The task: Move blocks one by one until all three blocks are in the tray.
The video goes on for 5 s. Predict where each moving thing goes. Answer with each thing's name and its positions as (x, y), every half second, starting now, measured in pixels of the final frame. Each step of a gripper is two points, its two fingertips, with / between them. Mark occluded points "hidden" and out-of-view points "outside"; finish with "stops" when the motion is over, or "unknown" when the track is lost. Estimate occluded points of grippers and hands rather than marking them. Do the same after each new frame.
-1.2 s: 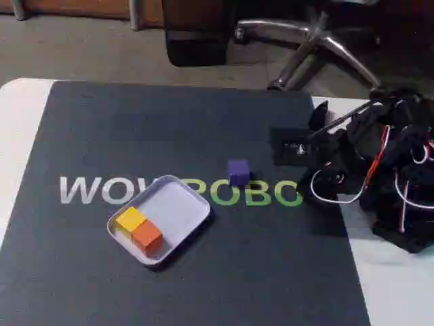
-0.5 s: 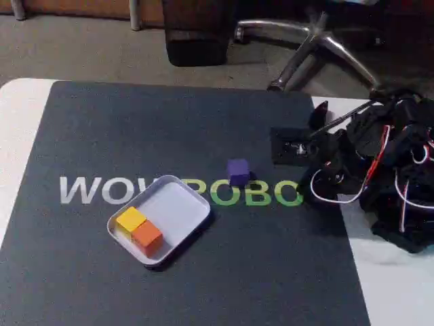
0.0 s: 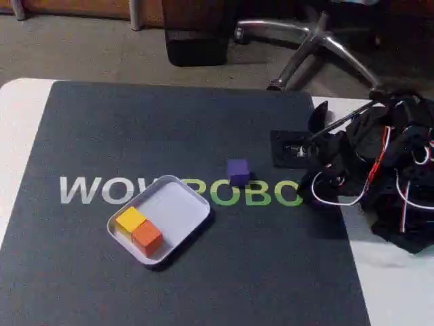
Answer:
purple cube: (238, 172) (238, 172) (238, 172) (238, 172) (238, 172) (238, 172) (238, 171) (232, 173) (201, 185) (177, 196) (173, 199)
gripper: (298, 195)/(298, 195) (292, 186)/(292, 186) (286, 141)/(286, 141) (266, 143)/(266, 144) (249, 149)/(254, 170) (247, 152)/(252, 173) (233, 160)/(240, 186) (228, 165)/(232, 180) (198, 175)/(202, 193) (173, 187)/(174, 204) (168, 191)/(170, 208)

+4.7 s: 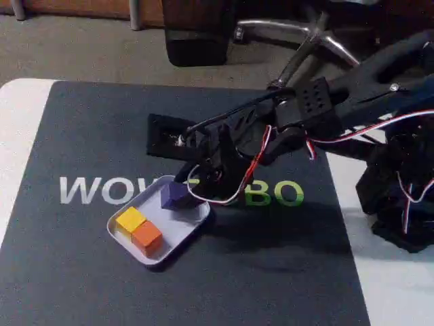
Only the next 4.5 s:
purple cube: (174, 196) (172, 201) (174, 213) stops
gripper: (170, 187)/(171, 204) (168, 192)/(170, 209) (168, 195)/(172, 226) (193, 148)/(200, 207) (258, 130)/(263, 170) (260, 160)/(260, 160) (289, 199)/(289, 199) (305, 221)/(305, 221) (304, 219)/(304, 219) (301, 208)/(301, 208)

